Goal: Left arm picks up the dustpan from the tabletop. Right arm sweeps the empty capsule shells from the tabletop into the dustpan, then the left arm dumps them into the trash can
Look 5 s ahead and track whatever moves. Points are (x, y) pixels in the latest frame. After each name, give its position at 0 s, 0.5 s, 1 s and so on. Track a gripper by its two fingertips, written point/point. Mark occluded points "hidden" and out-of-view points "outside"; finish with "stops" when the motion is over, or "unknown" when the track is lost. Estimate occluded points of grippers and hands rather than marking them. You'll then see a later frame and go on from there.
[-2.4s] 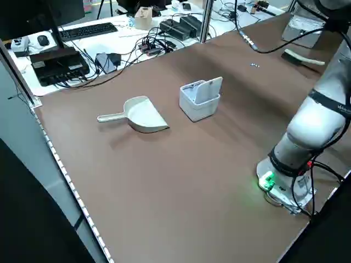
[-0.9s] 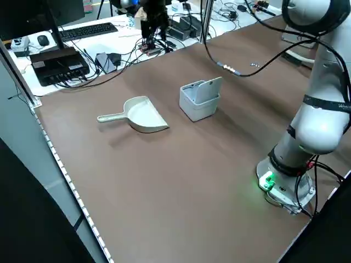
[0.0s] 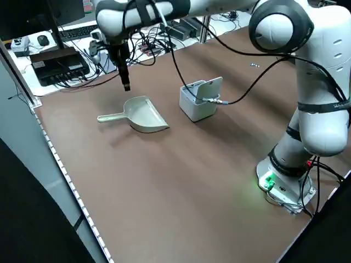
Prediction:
pale green dustpan: (140, 115) (140, 115) (140, 115) (140, 115) (140, 115) (140, 116) (140, 117) (151, 99) (167, 74) (183, 49) (206, 49)
robot's left gripper: (127, 77)/(130, 88) (117, 89)/(121, 102) (114, 107)/(118, 120) (113, 112)/(116, 126) (109, 118)/(112, 130) (110, 119)/(112, 128) (108, 119)/(110, 124) (104, 103)/(106, 108) (113, 74)/(115, 79) (141, 49)/(143, 53) (178, 49)/(181, 52)
robot's right gripper: outside outside (323, 5)/(318, 6) (318, 23)/(314, 25) (315, 34)/(311, 36) (314, 40)/(310, 43) (311, 52)/(307, 55) (311, 56)/(307, 59) (313, 57)/(310, 60) (314, 59)/(310, 62) (314, 60)/(311, 63)

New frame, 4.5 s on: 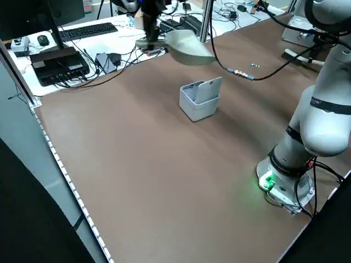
pale green dustpan: (184, 47) (207, 49) (221, 59) (228, 66) (232, 72) (239, 72) (243, 71) stops
hand brush with black bristles: (299, 59) (299, 59) (299, 59) (299, 58) (299, 58) (299, 58) (298, 59) (297, 58) (293, 53) (289, 48) (285, 43)
robot's left gripper: (143, 48)/(146, 52) (179, 50)/(183, 53) (198, 58)/(201, 61) (206, 66)/(210, 69) (213, 69)/(216, 72) (219, 69)/(223, 72) (224, 69)/(228, 72) stops
robot's right gripper: (314, 59)/(310, 62) (314, 60)/(311, 63) (314, 61)/(311, 63) (314, 62)/(312, 63) (314, 63)/(312, 64) (314, 63)/(312, 64) (314, 63)/(312, 64) (313, 62)/(312, 63) (311, 57)/(309, 58) (308, 45)/(306, 46) (298, 44)/(295, 45)

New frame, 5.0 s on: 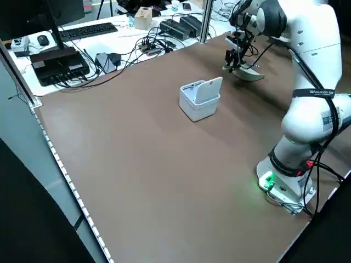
hand brush with black bristles: (285, 43) (272, 50) (269, 55) (267, 59) (265, 60) (263, 61) (261, 63) (259, 64) (257, 66) stops
robot's right gripper: (298, 44)/(295, 45) (286, 54)/(284, 55) (284, 60)/(281, 61) (281, 64)/(279, 65) (278, 64)/(276, 65) (277, 65)/(274, 66) (275, 67)/(272, 68) (273, 71)/(270, 72) (271, 76)/(268, 77) (269, 76)/(266, 77) (267, 72)/(264, 73)

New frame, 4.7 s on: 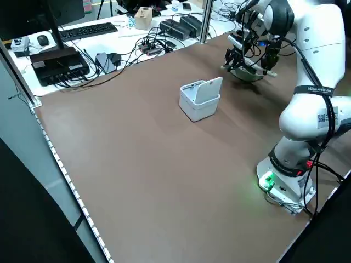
pale green dustpan: (244, 71) (244, 71) (244, 71) (248, 65) (252, 58) (249, 47) (245, 35) (231, 28) (221, 28) (212, 30) (203, 35)
hand brush with black bristles: (254, 68) (255, 63) (257, 58) hidden hidden hidden hidden hidden hidden (299, 57) (299, 57)
robot's left gripper: (224, 69)/(227, 72) (224, 69)/(227, 72) (224, 69)/(227, 72) (224, 69)/(227, 72) (230, 62)/(234, 64) (231, 52)/(235, 54) (224, 39)/(228, 41) (210, 29)/(214, 32) (193, 31)/(196, 34) (180, 36)/(182, 39) (169, 38)/(171, 41)
robot's right gripper: (268, 74)/(265, 75) (268, 72)/(266, 72) (270, 63)/(267, 63) (276, 46)/(274, 46) (288, 29)/(286, 28) (298, 26)/(296, 26) (304, 17)/(301, 17) (304, 22)/(302, 22) (311, 40)/(310, 41) (320, 49)/(319, 50) (319, 57)/(318, 58)

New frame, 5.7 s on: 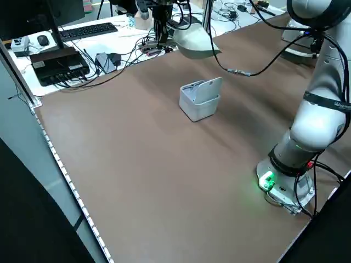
pale green dustpan: (191, 42) (186, 47) (182, 52) (180, 54) (177, 56) (176, 57) (178, 57) (181, 57) stops
robot's left gripper: (158, 45)/(160, 49) (156, 48)/(158, 53) (150, 52)/(152, 57) (148, 51)/(149, 57) (148, 46)/(148, 52) (152, 34)/(150, 41) (160, 30)/(158, 37) stops
robot's right gripper: (317, 57)/(315, 58) (314, 60)/(312, 61) (313, 63)/(311, 64) (313, 64)/(311, 65) (313, 63)/(311, 65) (313, 57)/(308, 60) (308, 29)/(303, 30) outside outside outside outside

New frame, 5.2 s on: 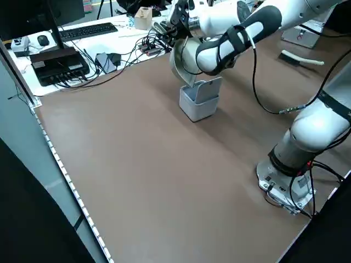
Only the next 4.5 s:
pale green dustpan: (182, 56) (176, 53) (170, 50) (162, 56) (154, 69) (147, 82) (142, 96) (138, 104) (136, 108) (135, 112)
robot's left gripper: (162, 31)/(159, 38) (157, 29)/(155, 36) (144, 25)/(142, 32) (124, 34)/(124, 41) (113, 67)/(115, 73) (111, 88)/(113, 93) (109, 102)/(111, 107) (103, 111)/(106, 116) (102, 113)/(105, 118) (102, 115)/(105, 120)

